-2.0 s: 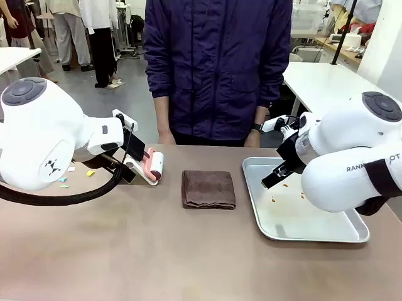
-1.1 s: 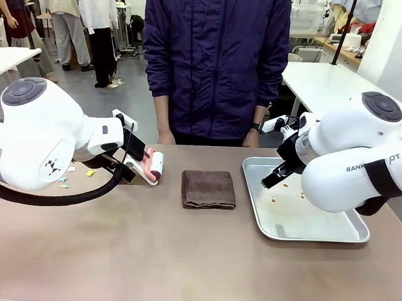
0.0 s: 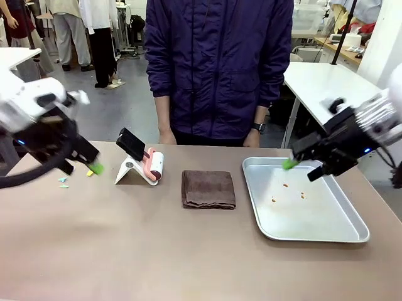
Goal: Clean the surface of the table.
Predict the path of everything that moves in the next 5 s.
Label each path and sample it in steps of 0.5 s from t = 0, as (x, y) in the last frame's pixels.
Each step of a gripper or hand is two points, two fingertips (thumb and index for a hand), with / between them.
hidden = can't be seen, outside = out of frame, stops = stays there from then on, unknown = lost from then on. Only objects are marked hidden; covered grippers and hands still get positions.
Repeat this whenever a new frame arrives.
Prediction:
robot's left gripper: (101, 173)/(75, 173) (31, 116)/(16, 137) outside (20, 122)/(15, 149) (9, 123)/(5, 152) (44, 107)/(33, 132) (97, 119)/(79, 136) (108, 133)/(91, 149) (109, 133)/(92, 150) (123, 130)/(106, 147) (131, 132)/(114, 149)
robot's right gripper: (308, 178)/(284, 166) (343, 151)/(334, 123) (400, 163)/outside outside outside (381, 163)/(369, 139) (304, 163)/(282, 153) (262, 181)/(237, 172) (259, 183)/(235, 172) (249, 178)/(224, 171) (234, 181)/(208, 178)

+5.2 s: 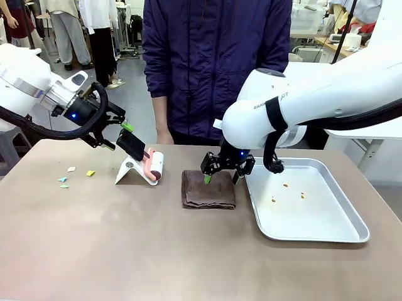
pink lint roller with black handle: (144, 156) (144, 156) (144, 156) (144, 156) (146, 154) (147, 153) (146, 139) (125, 117) (98, 123) (75, 133) (53, 143)
brown cloth: (208, 189) (208, 189) (208, 189) (208, 189) (208, 189) (207, 189) (208, 175) (213, 145) (227, 149) (241, 158) (255, 168)
robot's left gripper: (133, 132)/(116, 148) (137, 132)/(121, 149) (137, 133)/(121, 149) (140, 137)/(128, 149) (138, 141)/(134, 145) (138, 141)/(134, 145) (138, 132)/(134, 137) (108, 104)/(107, 110) (21, 111)/(25, 118) outside outside
robot's right gripper: (233, 183)/(207, 181) (237, 187)/(211, 184) (237, 188)/(211, 184) (223, 190)/(222, 190) (223, 189)/(221, 188) (222, 189)/(220, 188) (216, 172)/(215, 171) (216, 128)/(216, 127) (261, 145)/(261, 143) stops

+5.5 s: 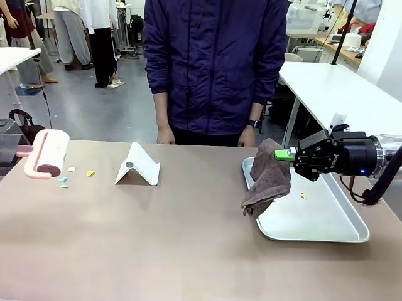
pink lint roller with black handle: (30, 152) (15, 148) (6, 144) stops
brown cloth: (269, 177) (318, 152) (334, 183) (334, 183) (334, 183) (334, 183) (334, 183) (334, 183) (334, 186) (338, 191) (336, 191)
hand on the right: (239, 148)/(244, 157) (237, 146)/(242, 154) (237, 145)/(242, 154) (239, 146)/(244, 154) (241, 146)/(246, 154) (242, 146)/(247, 154) (249, 129)/(261, 139) (253, 122)/(271, 135) (255, 123)/(274, 137) stops
robot's right gripper: (275, 157)/(275, 156) (327, 130)/(328, 128) (343, 160)/(343, 158) (342, 161)/(343, 158) (342, 161)/(343, 158) (342, 161)/(343, 158) (342, 161)/(343, 158) (342, 161)/(343, 158) (342, 161)/(343, 158) (345, 171)/(345, 169) (338, 175)/(337, 174)

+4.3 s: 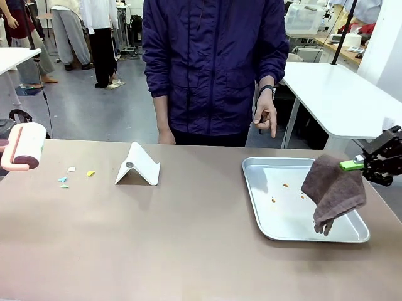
brown cloth: (334, 191) (344, 189) (328, 194) (323, 195) (315, 196) (306, 194) (295, 192) (280, 195) (276, 197) (284, 195) (295, 190)
hand on the left: (175, 149)/(170, 157) (175, 149)/(170, 157) (175, 148)/(170, 157) (175, 148)/(170, 157) (171, 150)/(166, 159) (159, 154)/(154, 163) (153, 160)/(148, 169) (153, 157)/(148, 166) (163, 153)/(158, 162) (185, 151)/(180, 160) (196, 149)/(189, 158)
hand on the right: (255, 123)/(274, 137) (254, 123)/(273, 137) (255, 123)/(274, 138) (251, 125)/(266, 139) (234, 129)/(230, 133) (239, 148)/(244, 156) (239, 152)/(244, 160) (240, 151)/(245, 159) (245, 152)/(250, 160) (257, 153)/(262, 162) (265, 154)/(270, 162)
robot's right gripper: (342, 169)/(342, 167) (345, 173)/(344, 172) (333, 176)/(332, 175) (327, 181)/(325, 181) (310, 188)/(309, 187) (298, 187)/(297, 187) (286, 186)/(285, 186) (270, 189)/(269, 189) (264, 193)/(262, 193) (277, 190)/(276, 190) (305, 182)/(304, 182)

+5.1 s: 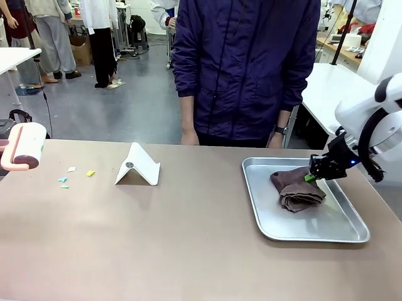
pink lint roller with black handle: (6, 145) (6, 145) (6, 145) (6, 145) (6, 145) (6, 145) (6, 145) (5, 152) (12, 167) (18, 175) (25, 177)
brown cloth: (298, 189) (306, 178) (318, 167) (347, 161) (352, 158) stops
hand on the left: (198, 149)/(190, 158) (187, 150)/(181, 159) (178, 151)/(173, 160) (178, 153)/(173, 162) (179, 152)/(174, 161) stops
hand on the right: (267, 154)/(272, 162) (256, 153)/(260, 162) (247, 152)/(251, 162) (248, 153)/(252, 162) stops
robot's left gripper: outside outside outside outside outside outside outside outside outside outside (1, 172)/outside
robot's right gripper: (307, 181)/(306, 180) (305, 165)/(304, 164) (332, 147)/(333, 145) (366, 137)/(367, 135) stops

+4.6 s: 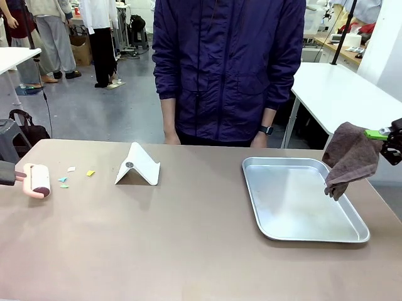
pink lint roller with black handle: (19, 177) (27, 177) (41, 175) (62, 170) (74, 166) (61, 153) (25, 142) (2, 153) (1, 156) (11, 143) (19, 152)
blue paper scrap: (62, 179) (62, 179) (62, 179) hidden (101, 166) (92, 152) (57, 134) (28, 140) (26, 144) (43, 134) (49, 145)
green paper scrap: (64, 186) (64, 186) (64, 186) hidden (100, 172) (89, 158) (51, 143) (21, 150) (18, 154) (40, 142) (47, 152)
robot's left gripper: outside (3, 171)/(0, 177) (23, 167)/(20, 173) (52, 161)/(48, 166) (64, 156)/(60, 162) (49, 147)/(46, 152) outside outside outside outside outside

